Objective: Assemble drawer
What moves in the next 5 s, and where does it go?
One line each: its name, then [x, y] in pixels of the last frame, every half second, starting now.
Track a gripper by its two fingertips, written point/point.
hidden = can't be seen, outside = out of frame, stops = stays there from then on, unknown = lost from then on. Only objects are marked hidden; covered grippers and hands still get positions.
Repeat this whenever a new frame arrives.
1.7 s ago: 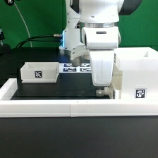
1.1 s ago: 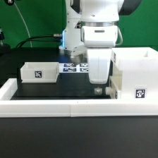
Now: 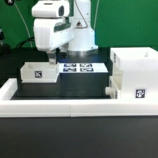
white drawer with knob: [40, 72] [40, 72] [40, 72] [40, 72] [40, 72] [40, 72] [40, 72] [41, 72] [42, 73] [44, 70] [56, 67]
gripper: [54, 64]/[62, 59] [50, 64]/[64, 59] [40, 61]/[61, 60] [40, 64]/[61, 63] [44, 68]/[65, 66] [46, 73]/[66, 72] [47, 74]/[67, 73] [54, 74]/[61, 74] [57, 74]/[58, 74] [58, 71]/[59, 71] [66, 66]/[67, 66]

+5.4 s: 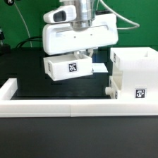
white drawer with knob: [69, 66] [73, 66] [75, 67] [82, 69] [86, 72] [90, 73] [93, 76] [93, 77] [94, 74] [99, 74] [104, 75]
gripper: [83, 66]/[84, 65] [87, 66]/[88, 65] [85, 67]/[86, 66] [85, 69]/[85, 68] [84, 70]/[84, 69] [87, 71]/[87, 71] [88, 74]/[88, 73] [88, 74]/[88, 74] [89, 71]/[89, 70] [91, 71]/[91, 71] [94, 71]/[94, 71]

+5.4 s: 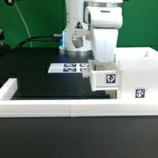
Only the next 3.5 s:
white drawer with knob: [108, 75] [110, 75] [110, 75] [110, 75] [110, 75] [113, 75] [122, 74] [127, 74]
gripper: [97, 72]/[97, 72] [101, 73]/[100, 71] [101, 62]/[98, 56] [84, 58]/[82, 53] [68, 72]/[67, 64] [82, 75]/[82, 67] [95, 75]/[95, 66] [102, 75]/[103, 66]

